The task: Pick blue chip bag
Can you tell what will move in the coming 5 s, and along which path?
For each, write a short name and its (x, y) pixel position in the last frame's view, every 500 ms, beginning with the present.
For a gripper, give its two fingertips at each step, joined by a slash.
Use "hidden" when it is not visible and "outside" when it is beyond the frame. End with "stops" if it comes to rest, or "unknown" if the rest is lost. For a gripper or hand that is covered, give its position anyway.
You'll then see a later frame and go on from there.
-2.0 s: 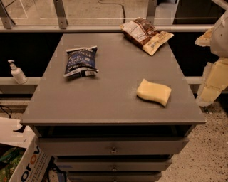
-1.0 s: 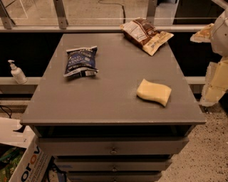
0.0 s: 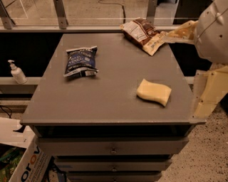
robot gripper with yellow fingers: (195, 122)/(163, 39) (173, 130)/(141, 41) (159, 133)/(129, 43) (148, 134)/(121, 44) (138, 135)/(114, 45) (126, 129)/(107, 51) (117, 122)/(104, 55) (110, 118)/(101, 59) (104, 114)/(98, 61) (97, 110)/(97, 60) (86, 110)/(94, 62)

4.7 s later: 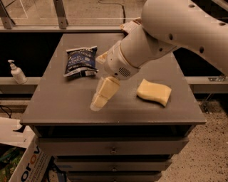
robot gripper with yellow fingers: (94, 109)/(96, 60) (82, 110)/(93, 63) (78, 109)/(92, 63) (81, 103)/(95, 59) (88, 92)/(103, 50) (94, 84)/(109, 44) (96, 83)/(110, 47) (94, 83)/(107, 52) (91, 81)/(100, 59) (89, 79)/(94, 66) (89, 77)/(92, 68)

